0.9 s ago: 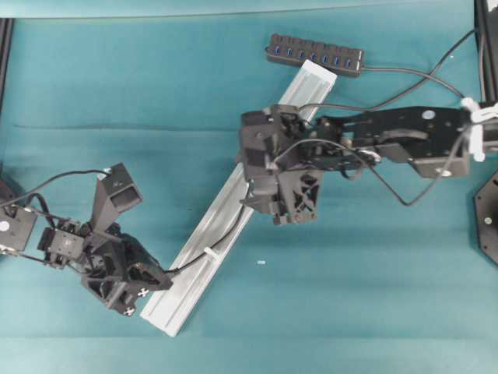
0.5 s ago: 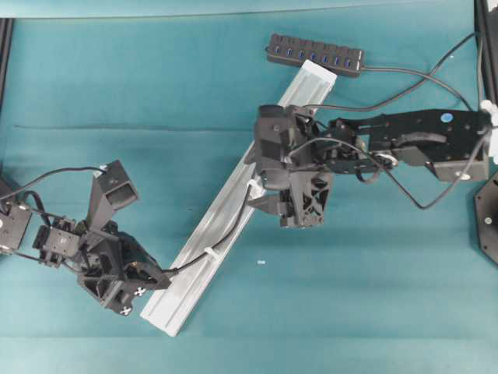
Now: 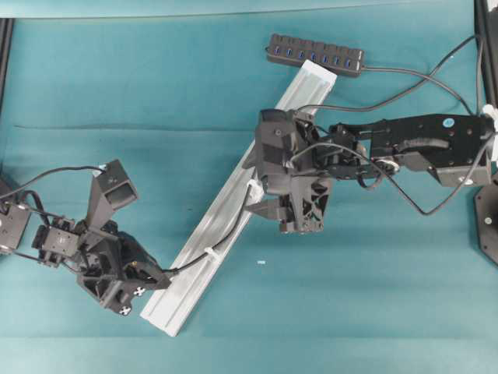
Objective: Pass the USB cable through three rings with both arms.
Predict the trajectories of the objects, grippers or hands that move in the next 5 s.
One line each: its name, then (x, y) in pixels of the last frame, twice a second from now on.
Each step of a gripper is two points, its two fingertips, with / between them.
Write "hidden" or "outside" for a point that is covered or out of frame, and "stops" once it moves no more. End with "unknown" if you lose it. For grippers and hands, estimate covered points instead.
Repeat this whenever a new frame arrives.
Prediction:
robot's left gripper: (169, 279)/(171, 282) (165, 267)/(176, 294) (165, 264)/(177, 298) (176, 250)/(180, 294) (175, 226)/(172, 277) (156, 190)/(154, 240) (137, 158)/(134, 212) (124, 143)/(120, 200) (114, 132)/(111, 189) (108, 130)/(105, 187) (104, 128)/(101, 186)
robot's right gripper: (247, 211)/(245, 160) (247, 213)/(245, 162) (247, 213)/(245, 163) (254, 210)/(253, 159) (272, 204)/(275, 153) (293, 190)/(297, 139) (299, 180)/(304, 128) (316, 167)/(324, 114) (320, 178)/(325, 125) (329, 182)/(332, 126) (349, 183)/(350, 127)

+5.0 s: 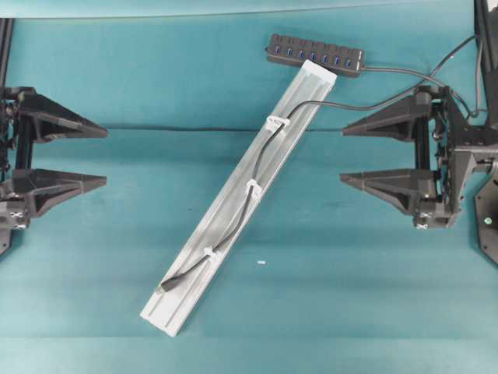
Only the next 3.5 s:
robot's left gripper: (105, 129)/(101, 186) (102, 122)/(99, 179) (98, 120)/(95, 177) (97, 120)/(94, 177) (99, 126)/(95, 184) (101, 135)/(95, 193) (101, 146)/(96, 203) (101, 137)/(93, 196)
robot's right gripper: (349, 183)/(350, 127) (348, 191)/(348, 135) (348, 192)/(348, 137) (348, 192)/(348, 137) (348, 190)/(349, 135) (353, 195)/(353, 140) (361, 191)/(362, 137) (370, 187)/(370, 133)

